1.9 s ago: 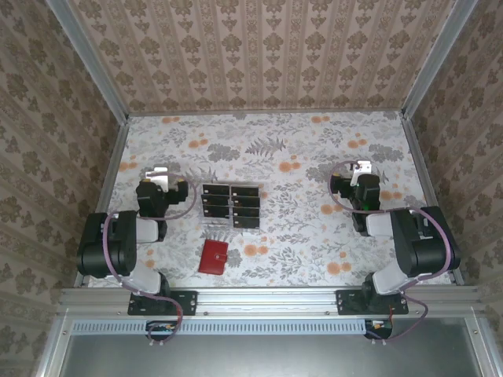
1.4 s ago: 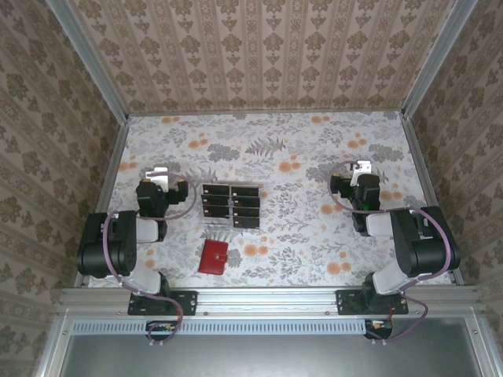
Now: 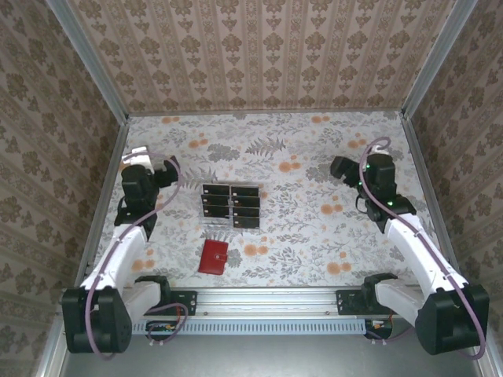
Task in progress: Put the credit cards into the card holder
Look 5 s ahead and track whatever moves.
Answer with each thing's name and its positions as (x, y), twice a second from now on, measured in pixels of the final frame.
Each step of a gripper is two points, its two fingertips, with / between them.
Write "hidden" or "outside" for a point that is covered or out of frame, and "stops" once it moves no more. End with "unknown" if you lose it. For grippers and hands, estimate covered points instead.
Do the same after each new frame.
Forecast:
clear tiered stand with black cards: (231, 207) (231, 207) (231, 207) (231, 207) (252, 198) (278, 191) (300, 187) (300, 183) stops
black credit card: (247, 222) (247, 222) (247, 222) (247, 222) (265, 214) (288, 209) (307, 207) (307, 203) stops
robot's left gripper: (140, 165)/(169, 158) (167, 201)/(194, 194) (182, 200)/(207, 194) (193, 194)/(217, 189) (218, 186)/(241, 184) (253, 174)/(276, 176) (277, 162)/(300, 164) (260, 151)/(283, 153) (207, 160)/(232, 155) (187, 177)/(212, 170) (186, 183)/(211, 176)
robot's right gripper: (337, 161)/(360, 170) (265, 229)/(287, 227) (251, 232)/(276, 227) (253, 225)/(279, 222) (269, 217)/(294, 217) (302, 206)/(327, 212) (311, 206)/(335, 214) (292, 216)/(315, 220) (248, 208)/(271, 208) (235, 202)/(258, 201) (248, 182)/(270, 183)

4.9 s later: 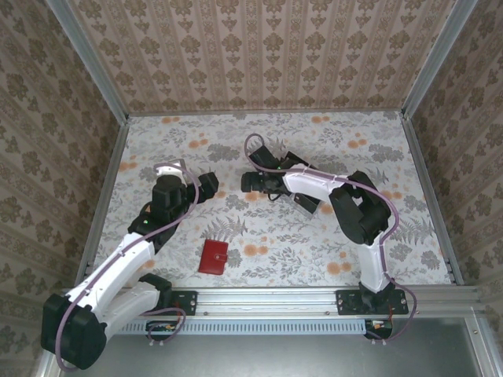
red card holder wallet: (213, 257) (213, 257) (213, 257) (213, 257) (213, 257) (213, 257) (219, 251) (226, 244) (233, 237) stops
robot's left gripper: (186, 182)/(211, 175) (181, 188)/(206, 180) (177, 206)/(202, 198) (174, 213)/(198, 203) (159, 210)/(181, 194) (160, 207)/(180, 190) (160, 207)/(180, 190) (162, 207)/(182, 190) (172, 207)/(192, 191) stops
robot's right gripper: (247, 186)/(270, 186) (231, 181)/(253, 181) (242, 184)/(265, 184) (227, 236)/(247, 233) (213, 258)/(231, 253) (211, 260)/(228, 255) (217, 255)/(228, 251) (224, 247)/(230, 245) (239, 222)/(253, 218) (230, 231)/(241, 229) (232, 234)/(242, 232)

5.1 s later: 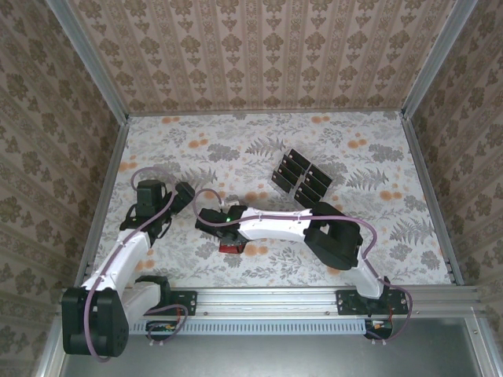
red card holder wallet: (232, 237) (233, 237) (233, 237) (239, 230) (245, 222) (245, 218) (244, 217) (244, 216) (240, 214) stops
robot's left gripper: (169, 207)/(188, 190) (169, 207)/(188, 190) (170, 207)/(189, 190) (192, 206)/(211, 193) (213, 209)/(229, 198) (229, 204)/(240, 194) (236, 202)/(238, 200) (235, 198)/(235, 198) (232, 194)/(232, 194) stops
robot's right gripper: (233, 234)/(242, 232) (236, 233)/(241, 232) (239, 233)/(239, 232) (250, 222)/(250, 222) (250, 216)/(251, 216) (248, 211)/(249, 211) (248, 209)/(248, 209) (267, 208)/(267, 208) (259, 208)/(273, 210) (257, 210)/(269, 212) (254, 217)/(263, 218)

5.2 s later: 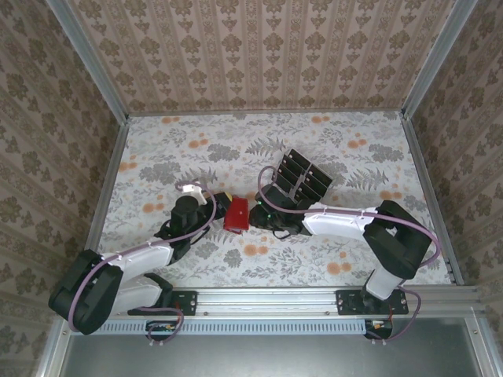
red card holder wallet: (237, 215) (238, 216) (244, 221) (240, 219) (242, 219) (247, 219) stops
robot's left gripper: (229, 194)/(229, 194) (226, 197)/(231, 194) (217, 207)/(233, 203) (220, 205)/(237, 202) (215, 213)/(230, 210) (221, 219)/(234, 217) (227, 215)/(231, 214) (231, 218)/(235, 218) (211, 215)/(227, 212) (210, 214)/(227, 210) (219, 209)/(236, 206)
robot's right gripper: (253, 218)/(260, 219) (257, 216)/(258, 217) (257, 215)/(258, 215) (253, 208)/(254, 208) (266, 218)/(267, 218) (276, 226)/(280, 226) (266, 214)/(276, 216) (254, 224)/(261, 224) stops

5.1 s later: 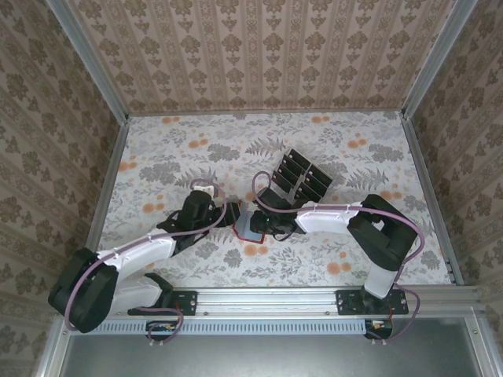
robot's left gripper: (220, 210)/(236, 208) (213, 209)/(228, 206) (211, 210)/(227, 207) (215, 213)/(230, 210) (218, 210)/(231, 208) (215, 215)/(224, 213) (220, 225)/(228, 224) (213, 226)/(227, 224) (221, 224)/(239, 224) (227, 226)/(245, 229) (224, 224)/(241, 226)
robot's right gripper: (254, 225)/(261, 226) (254, 225)/(261, 226) (254, 224)/(260, 225) (254, 224)/(260, 225) (254, 224)/(260, 225) (254, 224)/(260, 225) (257, 222)/(263, 223) (262, 222)/(269, 222) (267, 227)/(274, 227) (267, 226)/(273, 227) (264, 233)/(270, 234)

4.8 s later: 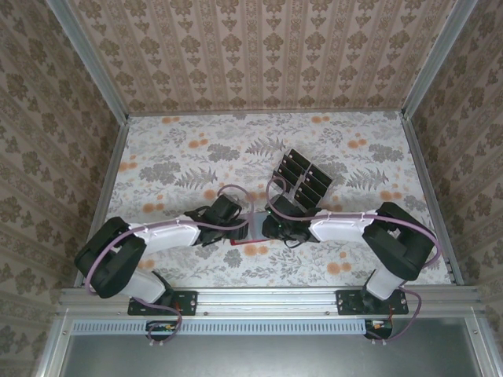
black credit card: (305, 202) (305, 202) hidden (305, 202) (305, 202) (305, 202) (304, 202) (300, 200) (296, 199) (281, 205) (266, 211)
robot's left gripper: (225, 225)/(242, 227) (220, 222)/(238, 224) (211, 212)/(230, 213) (195, 219)/(217, 213) (196, 220)/(218, 214) (196, 219)/(219, 212) (196, 219)/(219, 212) (197, 220)/(220, 213) (197, 219)/(220, 212) (197, 219)/(220, 212) (208, 215)/(234, 215)
robot's right gripper: (266, 230)/(272, 231) (266, 223)/(275, 224) (285, 191)/(299, 192) (294, 187)/(306, 184) (298, 192)/(307, 189) (299, 197)/(308, 193) (303, 200)/(308, 198) (303, 199)/(308, 197) (304, 198)/(305, 197) (302, 191)/(303, 191) (271, 203)/(271, 203)

